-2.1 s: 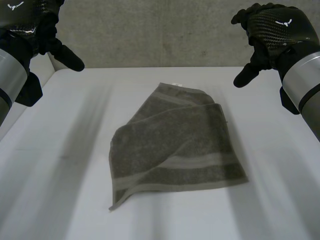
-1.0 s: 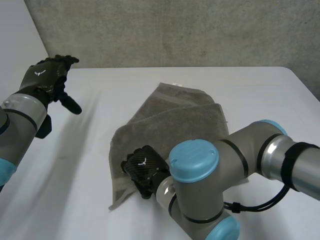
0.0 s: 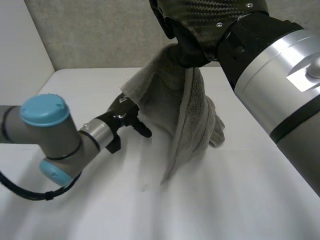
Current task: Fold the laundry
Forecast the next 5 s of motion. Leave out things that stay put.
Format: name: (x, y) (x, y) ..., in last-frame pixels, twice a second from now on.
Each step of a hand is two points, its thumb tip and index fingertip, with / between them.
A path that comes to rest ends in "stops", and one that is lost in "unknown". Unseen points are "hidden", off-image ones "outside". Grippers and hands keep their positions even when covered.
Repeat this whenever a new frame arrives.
grey towel: (178, 108) (164, 134) (147, 136) (134, 143) (125, 148) (137, 138) (151, 131) (141, 142) (139, 142) (138, 141) (142, 141)
left robot hand: (149, 134)/(142, 98) (102, 80)/(107, 70) (103, 83)/(111, 73) (109, 92)/(118, 82) (119, 100)/(129, 90) (110, 108)/(119, 97) (114, 132)/(126, 112) (123, 158)/(145, 119) (78, 153)/(95, 107) (78, 157)/(94, 111) (82, 160)/(96, 124)
right robot hand: (184, 61)/(171, 37) (238, 46)/(241, 27) (196, 97)/(199, 71) (149, 147)/(152, 110) (118, 173)/(117, 139) (145, 133)/(144, 118) (199, 107)/(189, 86) (213, 131)/(197, 93) (211, 167)/(199, 130) (205, 152)/(194, 133) (212, 144)/(203, 125)

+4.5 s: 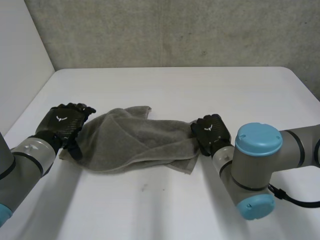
grey towel: (138, 141) (142, 141) (145, 140) (147, 140) (147, 140) (149, 132) (154, 92) (160, 51) (164, 33) (160, 100) (160, 115)
left robot hand: (78, 157)/(94, 111) (82, 160)/(96, 124) (86, 164)/(98, 136) (89, 168)/(100, 147) (89, 173)/(102, 151) (91, 164)/(101, 150) outside outside outside (71, 130)/(78, 117) (69, 131)/(75, 117)
right robot hand: (205, 152)/(194, 133) (212, 144)/(203, 125) (220, 135)/(212, 117) (226, 128)/(219, 111) (226, 131)/(218, 112) (226, 133)/(218, 114) outside outside outside (237, 151)/(230, 138) (238, 149)/(239, 135)

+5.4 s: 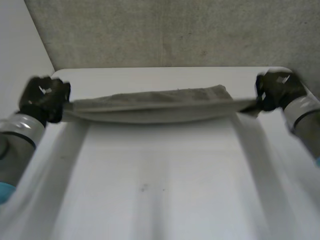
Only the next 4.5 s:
grey towel: (160, 106) (170, 136) (160, 40) (155, 76) (160, 148) (158, 144) (158, 140) (158, 140) (158, 140) (195, 143)
left robot hand: (59, 117)/(66, 103) (44, 125)/(58, 109) outside (66, 93)/(73, 82) (50, 185)/(63, 172) (69, 135)/(78, 123) (77, 130)/(90, 97) (75, 118)/(81, 67) (78, 130)/(81, 82) (78, 130)/(82, 80)
right robot hand: (261, 107)/(259, 97) (291, 116)/(274, 99) outside (245, 92)/(237, 78) (282, 172)/(261, 156) (243, 125)/(234, 112) (230, 110)/(223, 88) (258, 141)/(242, 104) (257, 152)/(247, 133) (306, 142)/(298, 128)

